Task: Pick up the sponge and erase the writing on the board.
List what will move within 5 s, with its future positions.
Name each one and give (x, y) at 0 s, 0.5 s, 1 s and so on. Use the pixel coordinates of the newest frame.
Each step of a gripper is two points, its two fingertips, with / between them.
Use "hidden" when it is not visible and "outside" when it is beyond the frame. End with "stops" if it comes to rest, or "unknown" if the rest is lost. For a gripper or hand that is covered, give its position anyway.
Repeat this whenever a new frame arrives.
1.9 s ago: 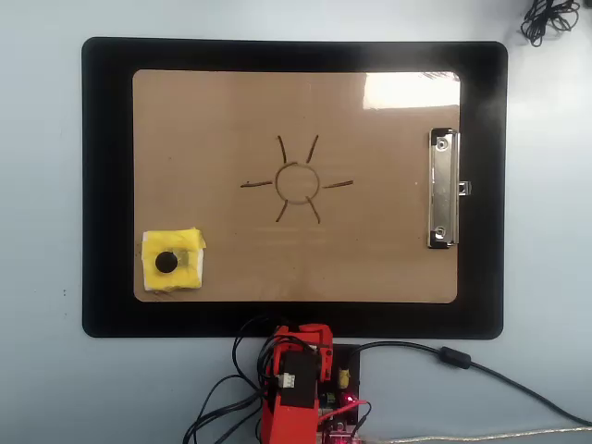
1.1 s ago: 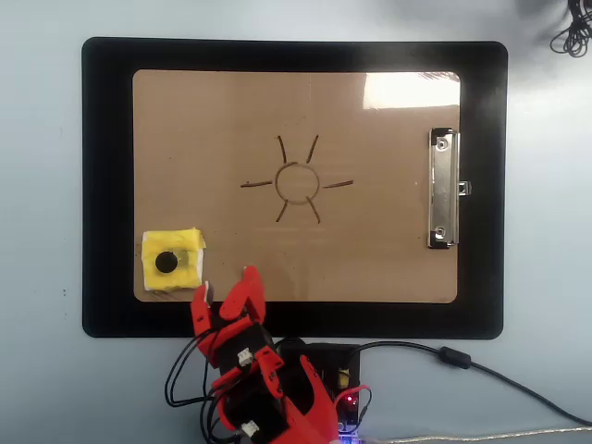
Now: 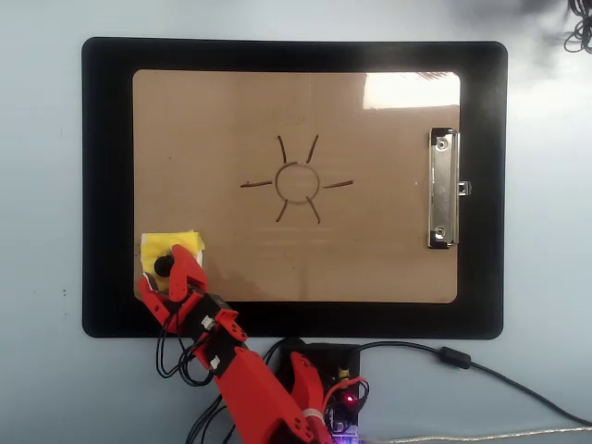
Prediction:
yellow sponge with black knob: (172, 262) (173, 259) (174, 253) (306, 227) (342, 215) (346, 186) (338, 174) (333, 184) (342, 199) (358, 187) (336, 245)
red robot gripper: (144, 274)/(176, 245) (153, 263)/(180, 237) (156, 253)/(181, 235) (291, 214)/(323, 216) (332, 200)/(362, 209) (335, 171)/(364, 179) (327, 161)/(356, 168) (322, 172)/(351, 178) (331, 186)/(361, 192) (348, 173)/(376, 180) (324, 233)/(352, 241)

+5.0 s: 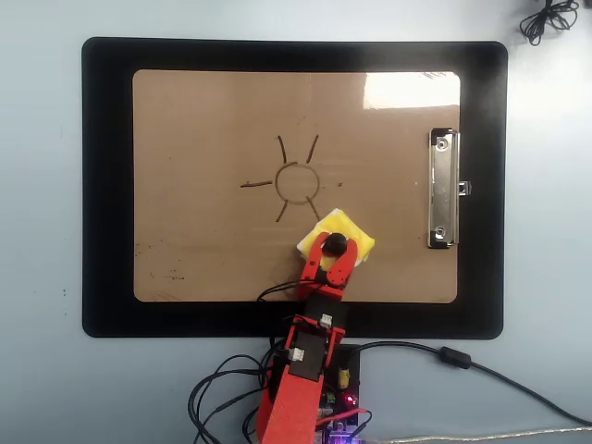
yellow sponge with black knob: (336, 245) (313, 246) (308, 203) (320, 198) (328, 209) (331, 149) (302, 141) (287, 232) (275, 173) (277, 236) (285, 232)
red robot gripper: (324, 233)/(352, 241) (301, 235)/(330, 239) (297, 193)/(325, 196) (310, 186)/(338, 191) (318, 197)/(346, 203) (321, 134)/(349, 139) (290, 126)/(319, 127) (273, 220)/(302, 220) (260, 160)/(289, 159) (262, 224)/(290, 221) (271, 221)/(299, 220)

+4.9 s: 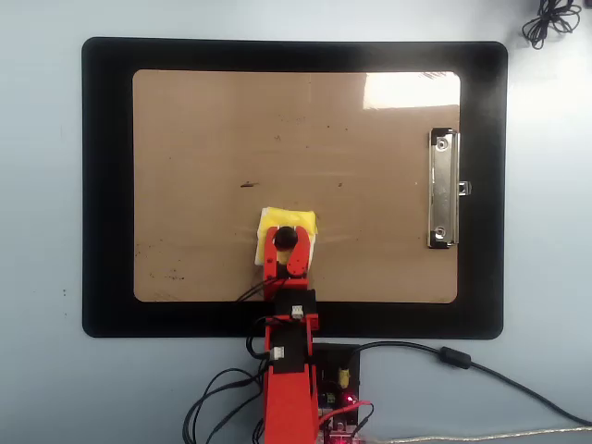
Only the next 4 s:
yellow sponge with black knob: (286, 239) (279, 204) (241, 172) (251, 215) (178, 218) (175, 241) (173, 265) stops
red robot gripper: (273, 228)/(300, 227) (265, 193)/(294, 193) (225, 161)/(253, 157) (233, 204)/(261, 200) (158, 213)/(185, 200) (153, 240)/(187, 222) (148, 267)/(189, 244) (245, 299)/(275, 292) (285, 325)/(305, 322)

